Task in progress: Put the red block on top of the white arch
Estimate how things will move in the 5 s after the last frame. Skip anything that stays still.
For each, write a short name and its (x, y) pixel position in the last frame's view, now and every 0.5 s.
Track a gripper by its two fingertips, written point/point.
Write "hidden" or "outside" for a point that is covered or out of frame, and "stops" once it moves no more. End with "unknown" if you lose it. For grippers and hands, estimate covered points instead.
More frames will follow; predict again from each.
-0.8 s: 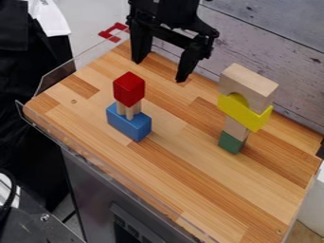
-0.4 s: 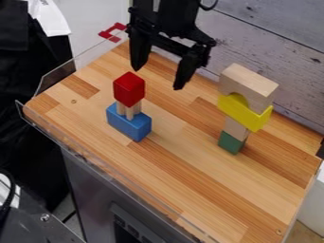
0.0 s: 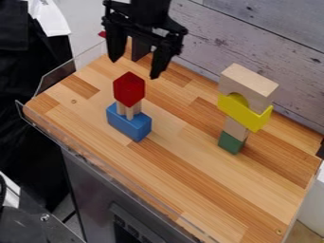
red cube block: (129, 89) (129, 89) (129, 89) (129, 89) (127, 87) (132, 49) (179, 37) (234, 37) (250, 48) (253, 57) (254, 62)
black robot gripper: (114, 60)/(154, 77) (102, 59)/(140, 75) (99, 74)/(136, 88) (96, 90)/(132, 101) (100, 93)/(129, 101) (109, 57)/(136, 65) (154, 43)/(181, 54) (207, 41)/(233, 55) (222, 52)/(249, 66) (225, 62)/(253, 76) (226, 67)/(254, 81)

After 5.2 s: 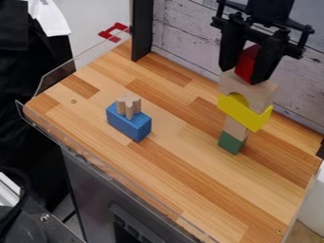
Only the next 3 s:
black robot gripper: (226, 68)/(255, 83) (221, 73)/(257, 90) (214, 47)/(261, 68) (169, 49)/(215, 66) (124, 78)/(165, 91) (121, 83)/(160, 98) (120, 82)/(161, 95)

